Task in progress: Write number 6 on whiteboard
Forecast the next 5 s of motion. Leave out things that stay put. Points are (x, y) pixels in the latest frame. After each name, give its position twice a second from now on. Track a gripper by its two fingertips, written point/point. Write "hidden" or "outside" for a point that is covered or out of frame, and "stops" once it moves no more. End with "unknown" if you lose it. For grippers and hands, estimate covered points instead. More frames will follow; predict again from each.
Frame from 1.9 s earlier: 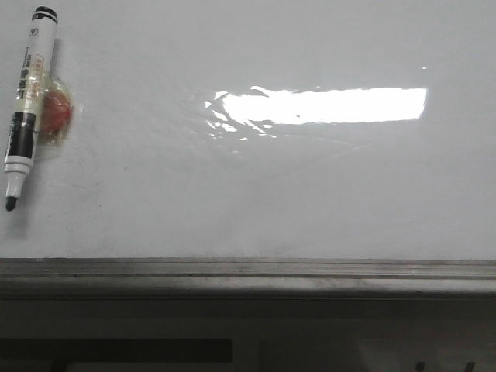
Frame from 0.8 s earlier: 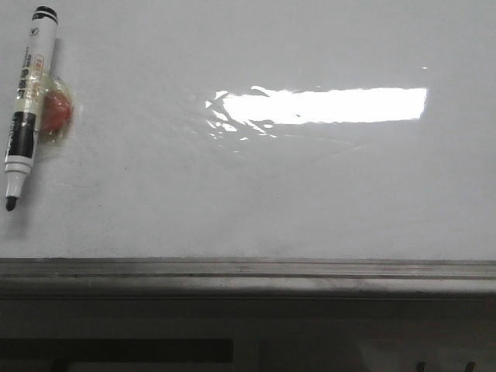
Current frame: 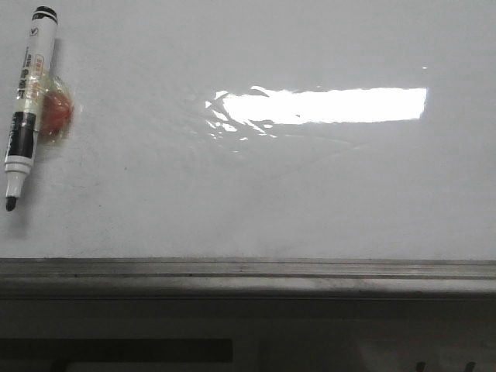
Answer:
left gripper: outside outside outside outside outside outside outside outside outside (20, 112)/(0, 101) (66, 151)/(0, 133)

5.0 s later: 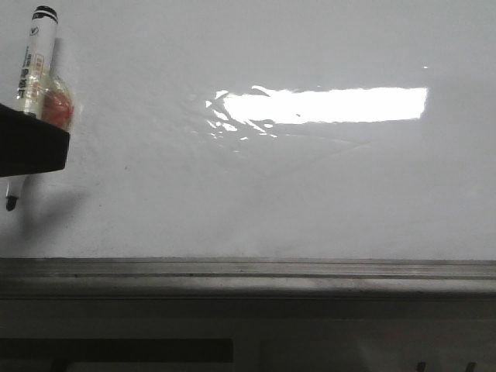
whiteboard marker with taped red magnet: (32, 107) (35, 103) (38, 100) (42, 96) (58, 83) (73, 70) (80, 64) (80, 64) (80, 70) (80, 66) (104, 53)
left gripper: (67, 151)/(0, 133) (61, 154)/(7, 136) (55, 156)/(13, 138) (50, 159)/(20, 141) (64, 144)/(34, 117) (79, 130)/(49, 93) (84, 124)/(54, 84) (84, 124)/(54, 84) (83, 126)/(54, 86) (75, 104)/(41, 50) (55, 79)/(25, 27)
right gripper: outside outside outside outside outside (99, 13)/(181, 19) (91, 23)/(174, 28) (67, 35)/(153, 40) (74, 53)/(130, 56) (78, 50)/(125, 53) (104, 35)/(146, 41)

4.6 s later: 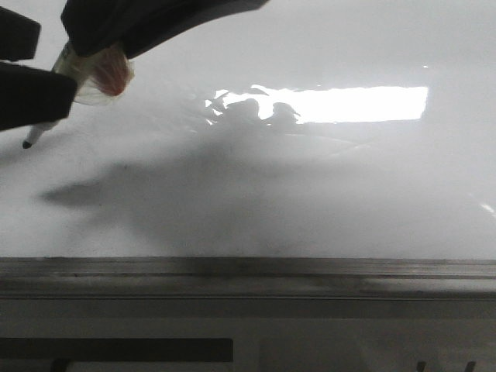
whiteboard marker with taped red magnet: (80, 64) (110, 50) (140, 35) (150, 42) (146, 63) (142, 83) (122, 80) (97, 71) (73, 62) (42, 77) (30, 85)
left gripper: (73, 98)/(38, 41) (51, 75)/(22, 24) (29, 52)/(6, 7) (40, 69)/(17, 19) (72, 113)/(46, 52) (104, 156)/(74, 84) (108, 154)/(73, 93) (104, 140)/(64, 96) (100, 127)/(55, 99) (67, 135)/(25, 112) (61, 132)/(9, 121)
right gripper: (78, 48)/(125, 51) (111, 32)/(152, 39) (144, 16)/(179, 27) (155, 20)/(190, 30) (152, 36)/(191, 44) (148, 53)/(192, 58) (140, 55)/(200, 60) (131, 55)/(211, 59) (122, 54)/(221, 58) (128, 47)/(227, 52) (132, 42)/(228, 48)

